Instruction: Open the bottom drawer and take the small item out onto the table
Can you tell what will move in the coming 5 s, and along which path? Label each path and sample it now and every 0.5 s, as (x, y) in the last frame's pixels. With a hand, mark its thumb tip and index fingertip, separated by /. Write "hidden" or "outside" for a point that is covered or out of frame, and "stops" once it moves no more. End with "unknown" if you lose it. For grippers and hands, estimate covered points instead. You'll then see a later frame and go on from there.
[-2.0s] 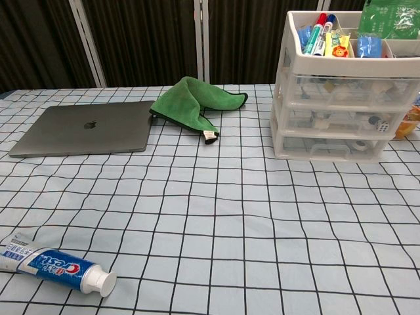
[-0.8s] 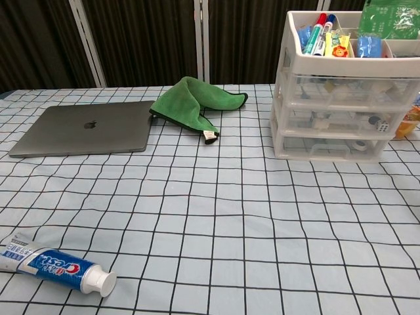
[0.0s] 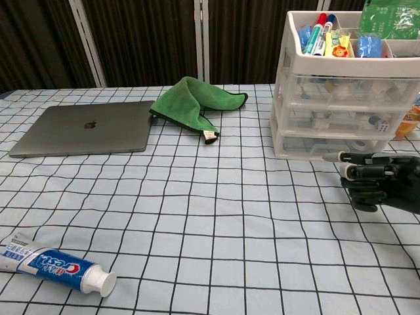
white plastic drawer organizer: (344, 85) (344, 85) (344, 85) (343, 85) (341, 85) (334, 85) (318, 89) stops
clear plastic drawer: (327, 138) (327, 138) (327, 138) (326, 138) (324, 138) (315, 138) (300, 154) (300, 154) (300, 154) (300, 154) (297, 173)
small green translucent block: (316, 142) (316, 142) (316, 142) (315, 141) (313, 141) (306, 142) (295, 153) (295, 153) (295, 153) (295, 153) (296, 173)
black and silver robot hand: (342, 166)/(324, 157) (325, 161)/(311, 160) (325, 159)/(312, 158) (324, 153)/(314, 152) (318, 154)/(307, 154) (305, 156)/(293, 156) (289, 184)/(270, 179) (287, 194)/(267, 176) (306, 183)/(287, 155) (319, 180)/(306, 156) (318, 186)/(308, 181)

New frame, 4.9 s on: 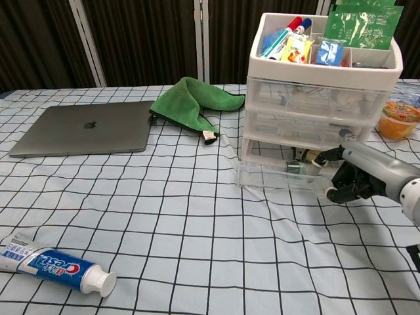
white plastic drawer organizer: (318, 89) (317, 91) (314, 96) (314, 98) stops
clear plastic drawer: (297, 169) (295, 186) (295, 196) (294, 201) (294, 199) (295, 206) stops
small green translucent block: (296, 169) (294, 190) (294, 201) (294, 207) (291, 204) (289, 209) stops
black and silver robot hand: (317, 182)/(308, 177) (322, 199)/(306, 197) (327, 208)/(310, 206) (327, 218)/(309, 213) (322, 226)/(300, 204) (315, 224)/(291, 194) (301, 216)/(274, 172) (297, 196)/(261, 157) (302, 202)/(268, 171) (308, 209)/(270, 183) (303, 213)/(265, 193)

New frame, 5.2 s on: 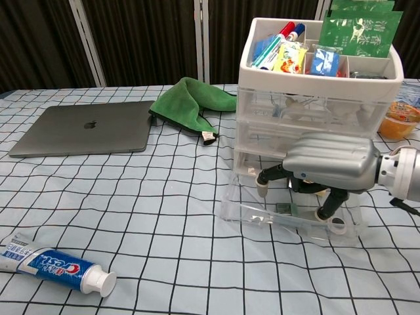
small green translucent block: (287, 211) (286, 211) (285, 212) (287, 211) (303, 211) (303, 212) (309, 214) (311, 214) (305, 213) stops
black and silver robot hand: (300, 215)/(262, 196) (291, 215)/(261, 206) (285, 212)/(261, 209) (296, 212)/(263, 204) (312, 216)/(266, 196) (319, 220)/(285, 205) (320, 222)/(300, 213) (317, 222)/(304, 213) (312, 220)/(298, 209) (312, 219)/(281, 204) (314, 223)/(293, 214)

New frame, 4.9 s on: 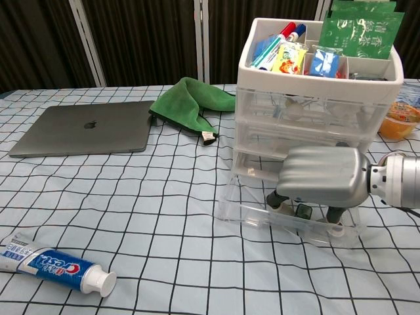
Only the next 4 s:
small green translucent block: (303, 213) (307, 218) (303, 212) (309, 199) (338, 175) (401, 164) (419, 173) (419, 222) (419, 222)
black and silver robot hand: (314, 222)/(293, 213) (312, 225)/(299, 218) (306, 220)/(293, 210) (311, 210)/(300, 196) (339, 188)/(330, 170) (402, 177)/(394, 158) (419, 187)/(419, 165) outside outside

